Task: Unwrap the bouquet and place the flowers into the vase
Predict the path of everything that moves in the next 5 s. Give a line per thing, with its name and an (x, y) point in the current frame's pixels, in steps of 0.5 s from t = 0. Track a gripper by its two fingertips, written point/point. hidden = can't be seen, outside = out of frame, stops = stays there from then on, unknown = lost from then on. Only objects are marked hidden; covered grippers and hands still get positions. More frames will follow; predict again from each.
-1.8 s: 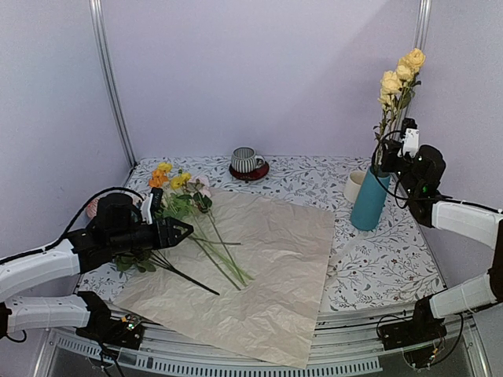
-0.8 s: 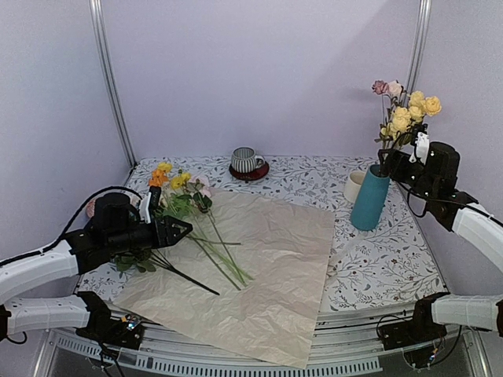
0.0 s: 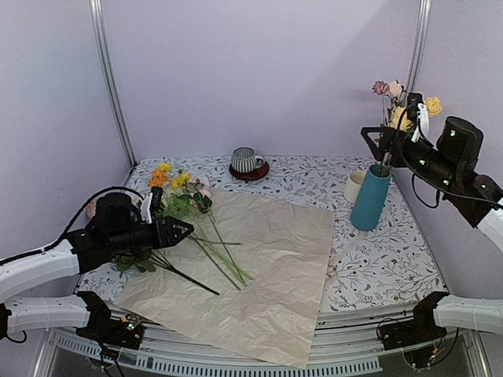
pink peony stem: (211, 218) (211, 218) (211, 218) (211, 218) (211, 218) (211, 218) (216, 209) (222, 197) (229, 185) (237, 186) (244, 187)
robot's left gripper: (182, 231)/(193, 228) (182, 232)/(194, 229) (184, 235)/(196, 232) (195, 246)/(206, 241) (196, 245)/(205, 237) (210, 232)/(219, 225) (216, 229)/(218, 228) (223, 208)/(223, 208) (229, 209)/(230, 209) (235, 225)/(235, 225) (239, 229)/(240, 229)
robot's right gripper: (362, 131)/(384, 134) (298, 159)/(321, 149) (281, 180)/(306, 173) (279, 208)/(301, 199) (276, 208)/(295, 200) (273, 215)/(292, 206) (273, 215)/(291, 205) (272, 215)/(290, 205) (275, 207)/(294, 196) (286, 185)/(301, 176) (286, 208)/(292, 195)

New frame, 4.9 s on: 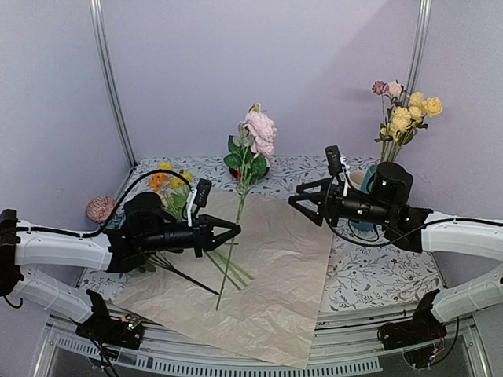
pink peony stem: (244, 187) (244, 186) (247, 186) (251, 187) (253, 186) (255, 185) (283, 164) (330, 133) (399, 70) (392, 72) (397, 75)
robot's left gripper: (239, 229)/(240, 229) (240, 229)/(240, 229) (242, 232)/(242, 232) (247, 238)/(247, 239) (246, 234)/(247, 235) (248, 233)/(248, 235) (244, 225)/(248, 243) (222, 214)/(229, 236) (218, 214)/(228, 236) (218, 216)/(228, 237) (213, 217)/(225, 237)
robot's right gripper: (289, 201)/(296, 190) (272, 229)/(274, 214) (265, 227)/(266, 213) (243, 228)/(244, 218) (247, 227)/(247, 218) (244, 227)/(244, 223) (253, 214)/(253, 213) (313, 170)/(314, 169) (385, 102)/(386, 102) (384, 107)/(385, 107) (392, 107)/(393, 107)

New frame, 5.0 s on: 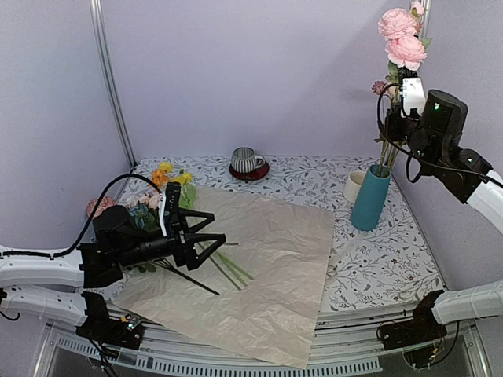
pink peony stem: (398, 75) (393, 93) (387, 139) stops
robot's left gripper: (213, 217)/(225, 237) (214, 217)/(225, 238) (212, 217)/(225, 237) (209, 219)/(225, 236) (200, 214)/(218, 226) (194, 219)/(215, 227) (183, 236)/(200, 232) (185, 240)/(197, 230) (182, 238)/(189, 230) (178, 239)/(182, 234) (179, 235)/(185, 227)
robot's right gripper: (393, 106)/(394, 106) (388, 119)/(388, 119) (382, 134)/(395, 135) (379, 140)/(399, 141) (361, 134)/(372, 132) (289, 170)/(295, 162) (268, 211)/(275, 201) (260, 237)/(267, 225) (255, 237)/(263, 224) stops

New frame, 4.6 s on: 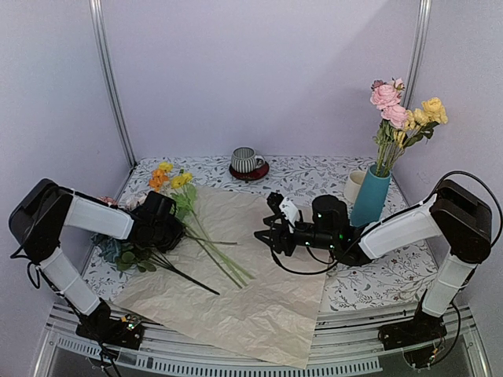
white and dusty pink rose bunch: (167, 232) (169, 225) (171, 223) (170, 208) (177, 194) (200, 187) (213, 183) (211, 183) (218, 181) (245, 168) (285, 140)
robot's left gripper: (179, 238)/(183, 233) (179, 234)/(185, 226) (183, 230)/(184, 229) (176, 212)/(177, 212) (190, 210)/(190, 210) (208, 222)/(208, 222) (221, 229)/(221, 229) (221, 230)/(221, 230) (222, 229)/(222, 231) (216, 218)/(224, 239) (207, 222)/(216, 241)
robot's right gripper: (255, 235)/(263, 222) (255, 235)/(263, 222) (255, 235)/(263, 223) (255, 235)/(264, 223) (255, 236)/(263, 224) (232, 215)/(238, 205) (216, 220)/(219, 211) (215, 218)/(221, 208) (216, 216)/(218, 212) (248, 202)/(249, 201) (289, 176)/(290, 175)

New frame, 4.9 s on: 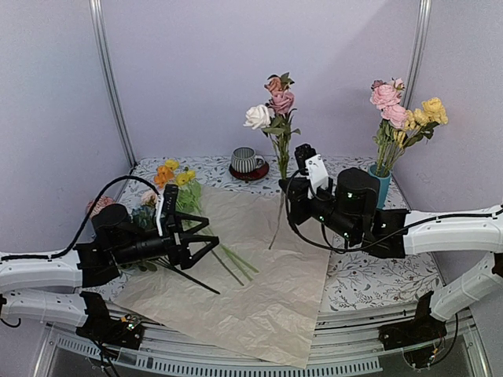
white and dusty pink rose bunch: (276, 148) (354, 82) (392, 70) (382, 93) (375, 121) (371, 141) stops
robot's left gripper: (208, 222)/(218, 240) (201, 226)/(209, 244) (200, 225)/(209, 243) (201, 226)/(210, 245) (202, 228)/(212, 246) (187, 221)/(202, 227) (178, 239)/(191, 234) (184, 247)/(196, 240) (186, 242)/(196, 235) (184, 242)/(193, 234) (189, 235)/(197, 227)
robot's right gripper: (282, 181)/(283, 181) (356, 114)/(357, 113) (394, 98)/(395, 98) (389, 116)/(390, 116) (365, 136)/(393, 136) (357, 137)/(379, 133) (287, 198)/(303, 180) (250, 210)/(267, 186) (231, 218)/(243, 185) (219, 207)/(232, 175) (222, 216)/(234, 184)

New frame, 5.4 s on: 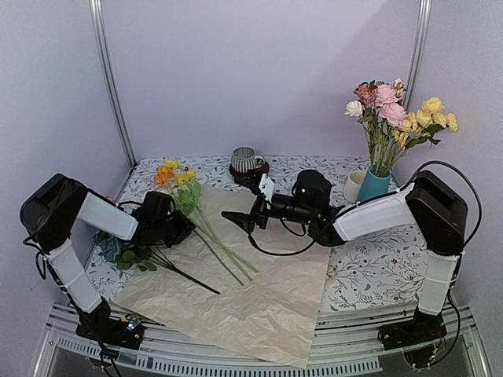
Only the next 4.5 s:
pale blush peony stem: (186, 225) (186, 225) (182, 222) (171, 214) (163, 204) (161, 197) (161, 190) (167, 185) (175, 183) (177, 181)
robot's left gripper: (189, 230)/(194, 226) (190, 227)/(193, 223) (186, 220)/(187, 220) (174, 213)/(175, 212) (169, 204)/(170, 203) (166, 201)/(167, 200) (165, 197)/(166, 197) (175, 206)/(175, 206) (184, 210)/(184, 211) (186, 210)/(187, 211)
robot's right gripper: (222, 215)/(234, 182) (223, 217)/(235, 184) (221, 207)/(235, 175) (222, 211)/(236, 178) (222, 213)/(234, 180) (221, 211)/(233, 178) (222, 205)/(234, 172) (206, 208)/(215, 184) (197, 220)/(199, 212) (194, 237)/(195, 229)

